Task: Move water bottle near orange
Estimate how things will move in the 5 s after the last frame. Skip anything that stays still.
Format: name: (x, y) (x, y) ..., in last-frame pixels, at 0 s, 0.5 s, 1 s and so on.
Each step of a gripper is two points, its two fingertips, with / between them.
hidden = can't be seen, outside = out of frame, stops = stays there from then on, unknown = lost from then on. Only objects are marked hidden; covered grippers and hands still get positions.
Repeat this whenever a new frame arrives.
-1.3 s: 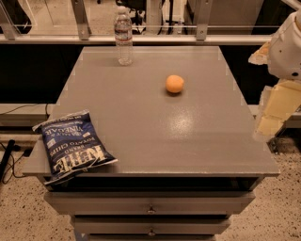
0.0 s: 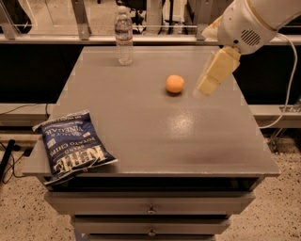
robot gripper: (199, 96)/(197, 88) (180, 85)/(179, 78) (161, 74)/(162, 67) (132, 59)/(135, 52) (110, 45)/(115, 40) (105, 37)/(111, 31) (101, 32)/(107, 27) (102, 30)/(109, 25) (104, 30)/(111, 24) (105, 28)/(112, 24) (107, 26)/(113, 23)

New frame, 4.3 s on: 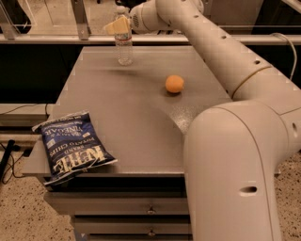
clear plastic water bottle: (124, 38) (121, 37) (134, 33) (155, 32) (173, 40) (186, 44) (198, 40) (195, 44) (190, 47) (187, 51) (185, 53)
robot gripper: (104, 29)/(111, 24) (106, 27)/(113, 23) (121, 23)/(126, 20) (143, 23)/(148, 20) (162, 31)/(166, 27) (175, 34)/(179, 31) (187, 30)/(190, 26) (185, 33)/(188, 29) (180, 36)/(183, 33) (176, 40)/(179, 36) (171, 45)/(176, 39)

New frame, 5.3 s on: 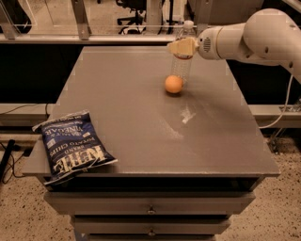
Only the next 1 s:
robot gripper: (168, 48)/(174, 40) (169, 51)/(174, 42) (170, 54)/(174, 44)

